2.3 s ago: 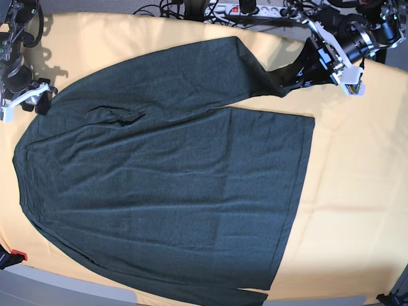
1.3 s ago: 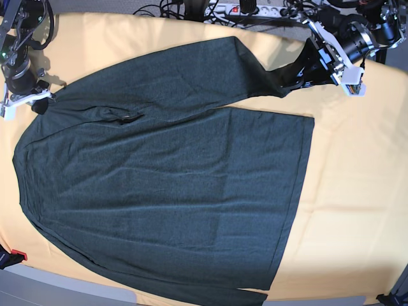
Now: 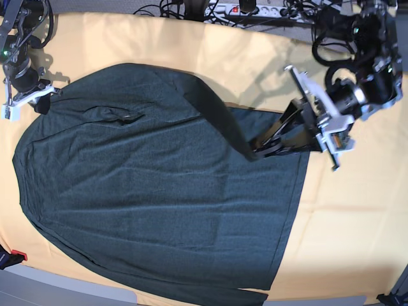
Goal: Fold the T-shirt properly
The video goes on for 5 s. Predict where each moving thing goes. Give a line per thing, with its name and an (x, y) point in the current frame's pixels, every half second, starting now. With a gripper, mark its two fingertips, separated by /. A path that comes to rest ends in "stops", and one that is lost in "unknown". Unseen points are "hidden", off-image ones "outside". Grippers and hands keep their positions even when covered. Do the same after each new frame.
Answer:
dark green long-sleeved T-shirt: (159, 182) (158, 186) (159, 190) (159, 193) stops
robot's left gripper: (262, 153)/(262, 153) (247, 220)/(247, 219) (228, 269)/(228, 269) (230, 305)/(230, 304) outside (256, 302)/(256, 302) (271, 279)/(252, 276) (286, 261)/(270, 261) (298, 230)/(285, 231) (302, 212)/(290, 212) (295, 209)/(294, 209)
robot's right gripper: (49, 113)/(48, 113) (48, 113)/(47, 113) (47, 112)/(46, 112) (46, 112)/(45, 112) (46, 112)/(45, 112) (46, 112)/(45, 112) (53, 113)/(44, 112) (39, 131)/(19, 128) (39, 135)/(27, 126) (51, 131)/(44, 126) (44, 129)/(43, 129)

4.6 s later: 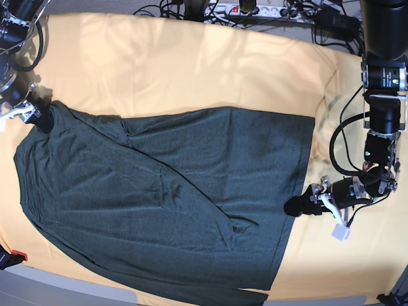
dark green long-sleeved T-shirt: (160, 194) (160, 194) (160, 194) (160, 194) (160, 193) (159, 193) (159, 193) (158, 193) (154, 191) (153, 180) (153, 166)
robot's left gripper: (300, 211)/(288, 212) (294, 204)/(293, 204) (275, 167)/(274, 167) (293, 131)/(293, 131) (312, 143)/(310, 118) (307, 144)/(307, 120) (293, 139)/(293, 116) (292, 136)/(291, 134) (288, 142)/(288, 140) (298, 108)/(298, 106) (310, 97)/(310, 95)
robot's right gripper: (52, 130)/(45, 126) (43, 129)/(42, 129) (42, 126)/(41, 126) (42, 126)/(41, 126) (41, 124)/(41, 123) (42, 124)/(41, 123) (41, 124)/(41, 124) (40, 125)/(39, 124) (25, 125)/(24, 125) (29, 102)/(28, 102) (23, 83)/(22, 84)

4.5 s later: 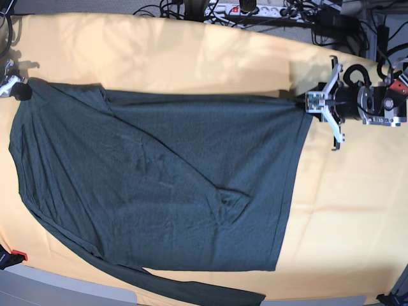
dark green long-sleeved T-shirt: (153, 180) (153, 166) (153, 153) (154, 139) (150, 146) (148, 149) (149, 155) (150, 161) stops
robot's left gripper: (298, 108)/(298, 106) (310, 97)/(310, 95) (316, 66)/(316, 64) (318, 61)/(318, 59) (303, 70)/(304, 68) (282, 97)/(282, 95) (284, 127)/(284, 125) (286, 126)/(285, 124) (304, 115)/(304, 113) (297, 115)/(297, 113) (292, 142)/(290, 125)
robot's right gripper: (29, 102)/(28, 102) (23, 83)/(22, 84) (23, 69)/(22, 69) (17, 57)/(16, 57) (14, 66)/(13, 66) (19, 87)/(18, 87) (17, 102)/(15, 102) (15, 101)/(13, 101) (18, 93)/(17, 93) (16, 103)/(15, 103) (19, 111)/(11, 111)

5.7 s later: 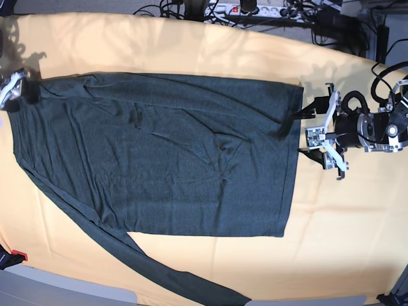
robot's left gripper: (301, 151)/(297, 122) (300, 151)/(296, 122) (300, 151)/(296, 123) (300, 151)/(296, 123) (296, 151)/(292, 123) (296, 151)/(292, 123) (296, 144)/(293, 119) (293, 100)/(298, 74) (283, 105)/(288, 80) (286, 105)/(288, 93) (286, 104)/(287, 101)
robot's right gripper: (37, 106)/(21, 113) (30, 78)/(12, 93) (37, 61)/(23, 82) (35, 78)/(20, 97) (30, 79)/(14, 96) (27, 89)/(19, 98) (21, 96)/(20, 97) stops

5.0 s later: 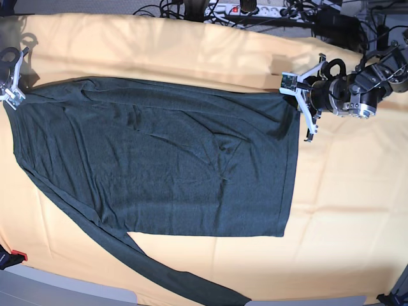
dark green long-sleeved T-shirt: (150, 164) (150, 164) (149, 166) (149, 166) (149, 165) (149, 163) (149, 160) (150, 150) (150, 138) (151, 126) (151, 126)
robot's left gripper: (286, 104)/(287, 101) (285, 116)/(287, 99) (285, 124)/(286, 106) (283, 120)/(285, 102) (284, 114)/(284, 112) (279, 120)/(279, 118) (295, 102)/(295, 101) (307, 81)/(307, 79) (312, 57)/(312, 56) (315, 69)/(319, 46) (320, 69)/(324, 46)
robot's right gripper: (21, 95)/(19, 96) (19, 93)/(18, 94) (19, 93)/(18, 94) (19, 93)/(18, 94) (19, 92)/(18, 94) (20, 92)/(18, 93) (19, 80)/(18, 81) (23, 53)/(22, 55) (23, 38)/(22, 39) (29, 24)/(17, 42) (31, 45)/(18, 64)

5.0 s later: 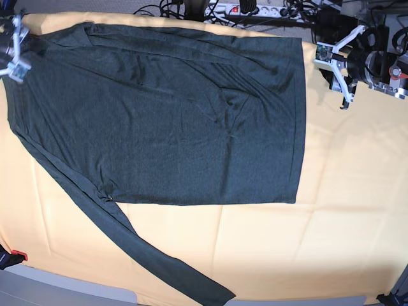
dark green long-sleeved T-shirt: (151, 126) (151, 126) (151, 126) (151, 126) (151, 126) (152, 126) (153, 128) (156, 133) (158, 133) stops
robot's left gripper: (320, 69)/(324, 46) (309, 122)/(306, 97) (332, 223)/(317, 215) (317, 199)/(304, 199) (298, 198)/(285, 199) (287, 197)/(285, 197) (297, 213)/(296, 213) (291, 223)/(290, 223) (288, 208)/(288, 208) (288, 209)/(287, 209) (285, 209)/(284, 209)
robot's right gripper: (31, 45)/(18, 64) (19, 69)/(3, 87) (15, 74)/outside (15, 77)/outside (15, 77)/outside (15, 77)/outside (11, 116)/outside (35, 158)/(16, 163) (57, 191)/(42, 192) (74, 184)/(60, 185) (64, 180)/(48, 180)

